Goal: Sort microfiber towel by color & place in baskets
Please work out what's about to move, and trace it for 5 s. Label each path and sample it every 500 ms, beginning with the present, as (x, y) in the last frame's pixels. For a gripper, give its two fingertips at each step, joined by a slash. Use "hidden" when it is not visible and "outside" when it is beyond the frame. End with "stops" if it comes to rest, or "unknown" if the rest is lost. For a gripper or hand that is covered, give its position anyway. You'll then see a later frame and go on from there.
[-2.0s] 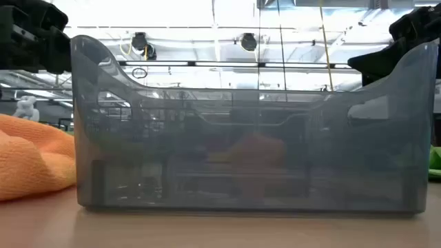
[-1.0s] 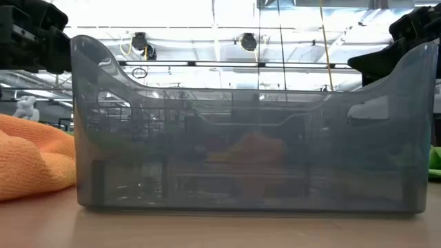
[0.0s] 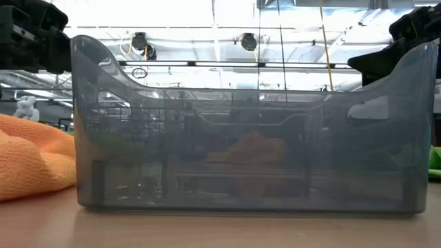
robot's left gripper: (107, 54)/(106, 53) (107, 54)/(106, 53) (107, 54)/(106, 53) (107, 54)/(106, 53) (107, 54)/(106, 53) (107, 54)/(106, 53) (108, 54)/(106, 53) (110, 56)/(109, 55) (112, 57)/(111, 57) (115, 2)/(114, 1) outside
robot's right gripper: (348, 62)/(348, 62) (348, 62)/(348, 62) (348, 62)/(348, 62) (347, 62)/(347, 62) (348, 61)/(348, 61) (346, 46)/(346, 46) outside outside outside outside outside

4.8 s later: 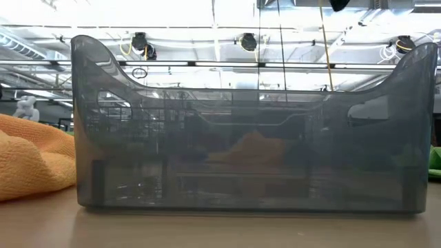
green microfiber towel: (418, 162) (418, 162) (418, 162) (418, 162) (418, 162) (418, 162) (418, 162) (418, 163) (418, 164) (418, 163) (401, 143)
robot's left gripper: outside outside outside (163, 1)/outside (173, 26)/(172, 25) (176, 51)/(176, 50) (181, 49)/(181, 48) (184, 46)/(184, 45) (185, 45)/(185, 44) (190, 57)/(189, 56) (192, 58)/(192, 57)
robot's right gripper: outside outside (304, 2)/(304, 2) (332, 40)/(332, 40) (362, 64)/(362, 64) (378, 103)/(377, 104) (408, 146)/(406, 146) (417, 168)/(415, 163) (415, 177)/(416, 175) (411, 175)/(411, 175) (392, 148)/(392, 148)

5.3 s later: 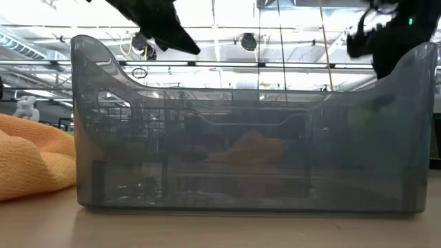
green microfiber towel: (391, 131) (349, 72) (303, 17) (296, 15) (288, 12) (284, 10) (283, 10) (281, 11) (251, 8) (205, 1) hidden
robot's left gripper: (198, 50)/(198, 49) outside outside outside (249, 14)/outside outside outside outside outside outside outside
robot's right gripper: (375, 108)/(375, 108) (350, 43)/(350, 43) outside outside outside outside outside outside outside outside outside

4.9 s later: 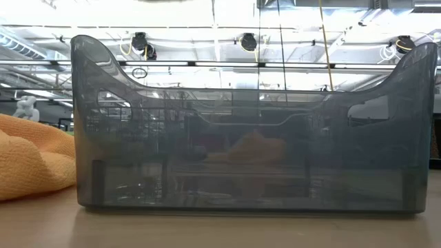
green microfiber towel: hidden (248, 38) (245, 72) (240, 102) (240, 117) (240, 123) (235, 127) (229, 131) (234, 133) (247, 132) (243, 138)
robot's left gripper: outside outside (239, 7)/(239, 5) (238, 55)/(237, 53) (232, 74)/(231, 67) (230, 75)/(222, 49) outside (202, 31)/(192, 1) (218, 87)/(214, 72) (222, 137)/(217, 134) (225, 102)/(219, 87)
robot's right gripper: outside outside outside outside outside (253, 41)/(252, 49) (244, 82)/(244, 82) (245, 117)/(245, 117) (248, 111)/(248, 111) (248, 64)/(248, 64) (250, 70)/(250, 70)

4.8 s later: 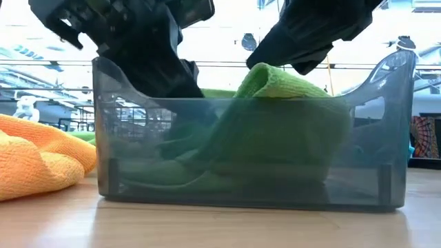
translucent gray plastic basket: (253, 143) (253, 143) (253, 143) (258, 143) (260, 143) (260, 143) (260, 143) (261, 143) (260, 142) (266, 142) (271, 142)
green microfiber towel: (244, 138) (243, 138) (241, 138) (248, 149) (251, 150) (251, 149) (251, 149) (255, 151) (257, 150) (261, 147) (264, 146)
robot's left gripper: (221, 121)/(214, 114) (213, 25)/outside outside (163, 6)/outside (165, 11)/outside (160, 26)/(149, 2) (159, 28)/(151, 7) (162, 28)/(157, 9) (150, 63)/(147, 53) (149, 67)/(147, 60) (135, 65)/(134, 54)
robot's right gripper: (249, 68)/(249, 68) (223, 56)/(223, 56) (199, 88)/(199, 88) (205, 169)/(205, 169) (198, 154)/(198, 154) (219, 89)/(219, 89) (225, 114)/(225, 114) (221, 137)/(221, 137) (223, 174)/(223, 174) (230, 123)/(228, 123) (289, 78)/(278, 79)

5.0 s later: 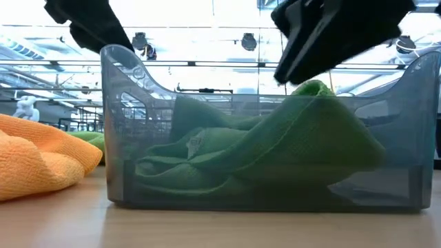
green microfiber towel: (99, 147) (99, 147) (99, 147) (99, 148) (98, 150) (110, 124) (132, 80) (153, 35) (184, 11) (217, 8) (240, 29)
robot's left gripper: (135, 65)/(134, 54) (98, 92)/(97, 93) (89, 120)/(89, 129) (84, 136)/(82, 145) (80, 154)/(80, 165) (79, 161)/(79, 162) (110, 113)/(110, 113) (133, 32)/(133, 31) outside outside outside
robot's right gripper: (289, 78)/(278, 79) (297, 18)/(288, 24) (295, 15)/(286, 21) (293, 17)/(285, 23) (293, 17)/(285, 23) (293, 16)/(285, 22) (294, 17)/(285, 23) (293, 16)/(285, 22) (297, 3)/(290, 12) outside outside

